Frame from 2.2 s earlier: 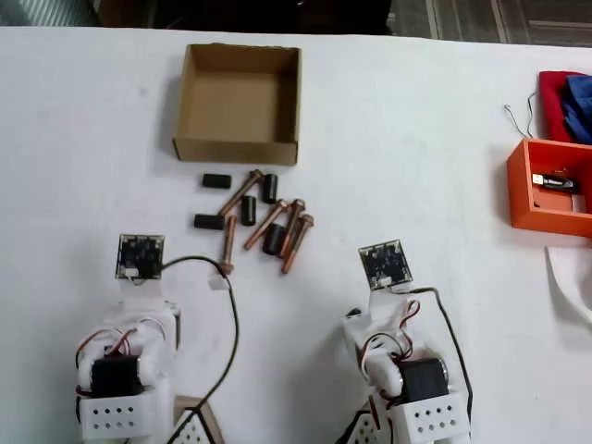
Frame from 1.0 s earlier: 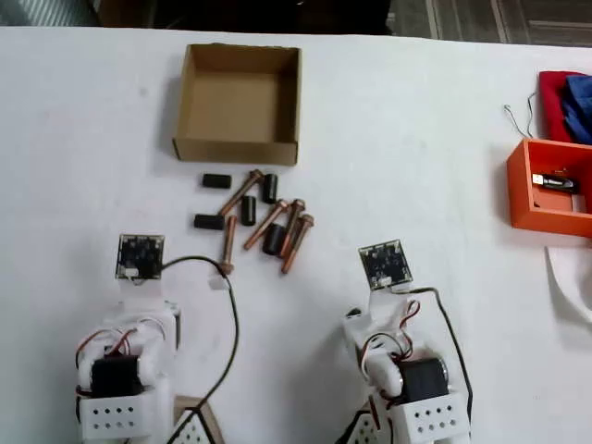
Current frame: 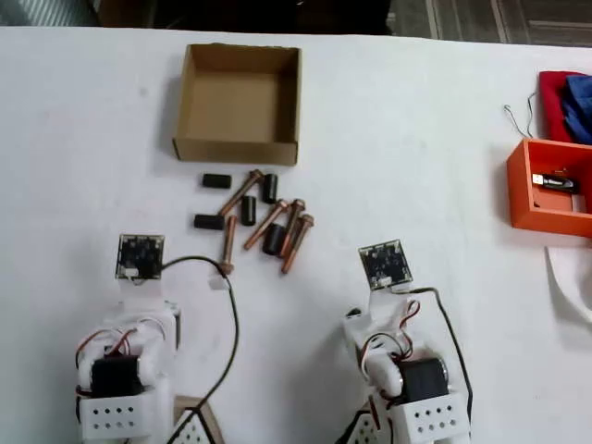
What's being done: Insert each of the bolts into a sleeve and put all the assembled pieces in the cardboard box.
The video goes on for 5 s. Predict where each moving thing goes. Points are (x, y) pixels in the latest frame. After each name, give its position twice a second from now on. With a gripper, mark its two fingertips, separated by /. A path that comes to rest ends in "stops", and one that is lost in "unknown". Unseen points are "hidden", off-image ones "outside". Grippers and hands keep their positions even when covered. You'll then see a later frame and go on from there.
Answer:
black sleeve: (274, 240) (274, 240) (274, 240) (274, 240) (274, 240) (274, 240) (273, 240) (272, 241) (278, 221) (290, 198) (347, 185)
copper bolt: (297, 244) (297, 244) (297, 244) (297, 244) (297, 244) (298, 245) (304, 246) (309, 248) stops
right gripper: (355, 310)/(371, 306) (352, 262)/(368, 258) (378, 228)/(396, 226) (345, 216)/(364, 211) (304, 222)/(325, 215) (271, 228)/(293, 220) (267, 234)/(287, 230) (263, 241)/(281, 240) (269, 223)/(287, 220) (281, 202)/(299, 197) (336, 188)/(357, 183)

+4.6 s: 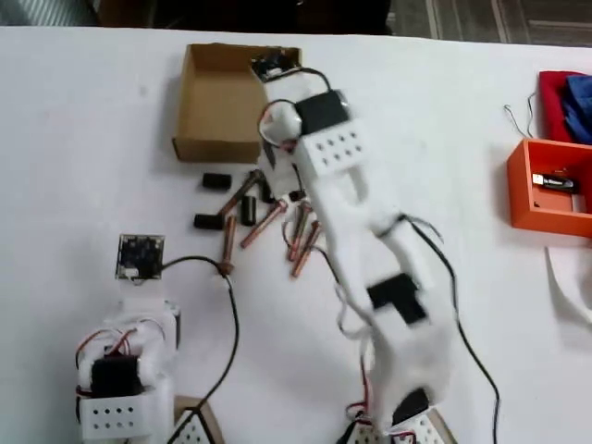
black sleeve: (296, 191) (360, 183) (410, 188) (418, 198) (421, 205) (420, 209) stops
left gripper: (141, 302)/(150, 302) (141, 302)/(150, 302) (141, 302)/(150, 302) (99, 235)/(106, 235) (97, 210)/(104, 210) (122, 211)/(130, 211) (131, 211)/(141, 212) (136, 213)/(151, 215) (190, 233)/(212, 239) (202, 240)/(223, 245) (212, 246)/(232, 250)
right gripper: (287, 195)/(305, 190) (348, 186)/(370, 181) (396, 186)/(420, 183) (404, 199)/(428, 194) (408, 207)/(431, 201) (407, 211)/(430, 206) stops

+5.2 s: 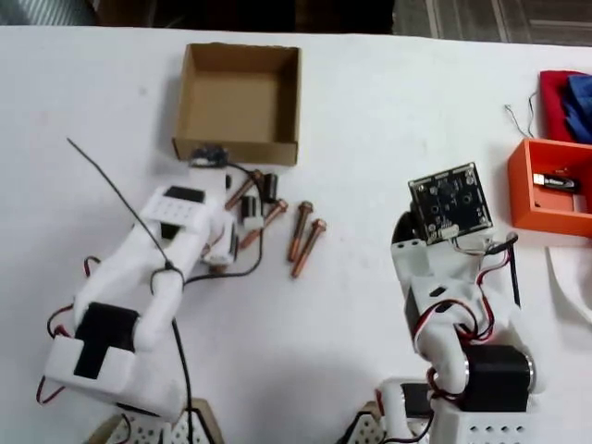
copper bolt: (225, 246) hidden hidden (195, 263) (140, 229) (127, 229) (127, 221) (120, 214) (120, 215) (118, 220) (121, 216)
left gripper: (216, 248)/(235, 252) (216, 248)/(226, 254) (200, 255)/(209, 262) (184, 262)/(191, 271) (124, 230)/(130, 240) (110, 231)/(116, 241) (110, 224)/(116, 233) (102, 218)/(112, 214) (105, 222)/(107, 212) stops

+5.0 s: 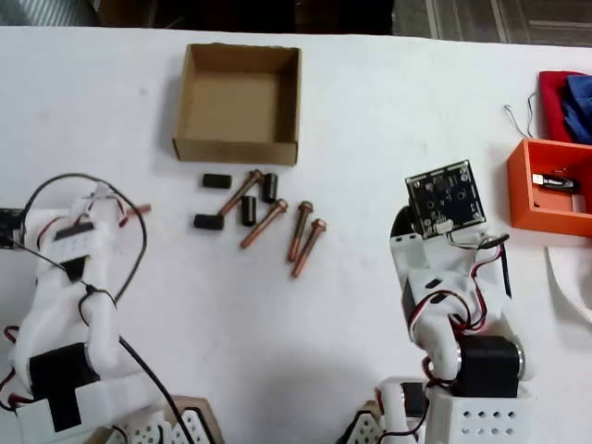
black sleeve: (417, 210) (417, 213) (417, 213) (417, 209) (413, 204) (409, 204) (407, 207) (406, 210) (409, 214) (342, 206) (314, 195)
copper bolt: (121, 216) (121, 216) (122, 222) (125, 245) (136, 256) (148, 254) (158, 253) (167, 252) (152, 220) (166, 154) (261, 136)
left gripper: (107, 224)/(105, 214) (107, 225)/(105, 215) (108, 229)/(107, 219) (114, 239)/(121, 233) (131, 242)/(142, 242) (146, 240)/(157, 242) (156, 239)/(167, 241) (166, 238)/(177, 241) (149, 203)/(161, 205) (158, 147)/(173, 148) (252, 121)/(270, 132)
right gripper: (406, 207)/(428, 204) (406, 211)/(428, 207) (406, 211)/(428, 207) (407, 206)/(429, 204) (400, 201)/(424, 202) (395, 201)/(420, 204) (394, 204)/(419, 207) (392, 207)/(417, 211) (396, 210)/(420, 214) (329, 203)/(352, 199) (300, 191)/(326, 186)

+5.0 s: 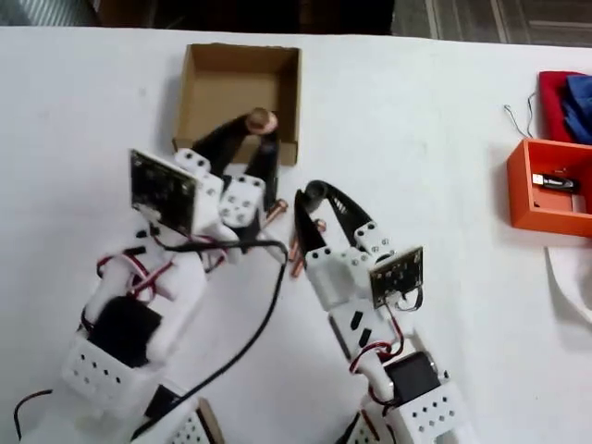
black sleeve: (314, 195) (313, 198) (313, 200) hidden hidden hidden (313, 203) (312, 206) (315, 198) (336, 146) hidden
copper bolt: (261, 136) (282, 147) (297, 154) (310, 161) (309, 177) (312, 184) (314, 192) (312, 200) (315, 195) (336, 140) hidden
left gripper: (252, 121)/(270, 132) (273, 132)/(293, 143) (289, 140)/(308, 151) (302, 147)/(320, 158) (301, 165)/(318, 176) (303, 176)/(322, 188) (304, 187)/(323, 199) (300, 192)/(317, 206) (257, 197)/(274, 209) (60, 201)/(80, 198) (47, 246)/(66, 242)
right gripper: (300, 191)/(326, 186) (300, 195)/(324, 189) (301, 196)/(324, 191) (301, 196)/(325, 191) (301, 197)/(326, 192) (301, 198)/(326, 193) (301, 199)/(325, 194) (300, 201)/(324, 195) (303, 191)/(328, 185) (323, 137)/(349, 132) (293, 107)/(316, 102)

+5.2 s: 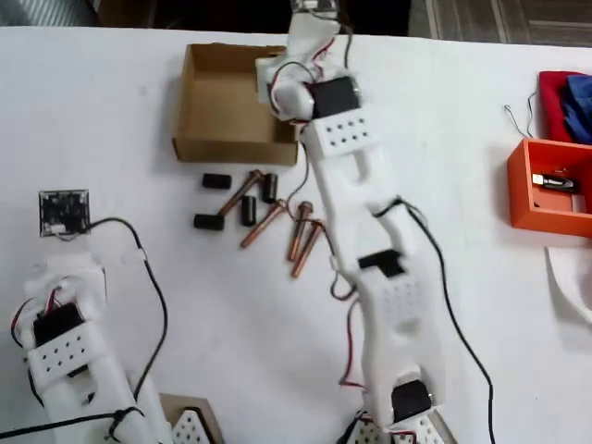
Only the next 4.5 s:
copper bolt: hidden hidden (268, 115) (267, 117) hidden hidden hidden (269, 125) (265, 125) (261, 124)
left gripper: (60, 268)/(79, 265) (78, 272)/(97, 271) (96, 275)/(115, 277) stops
right gripper: (277, 97)/(297, 92) (268, 106)/(288, 102) (260, 115)/(279, 111) (259, 117)/(278, 113) (258, 117)/(282, 112) (257, 118)/(286, 111) (283, 109)/(312, 103) (326, 94)/(352, 92) (313, 126)/(339, 122) (307, 124)/(333, 120)

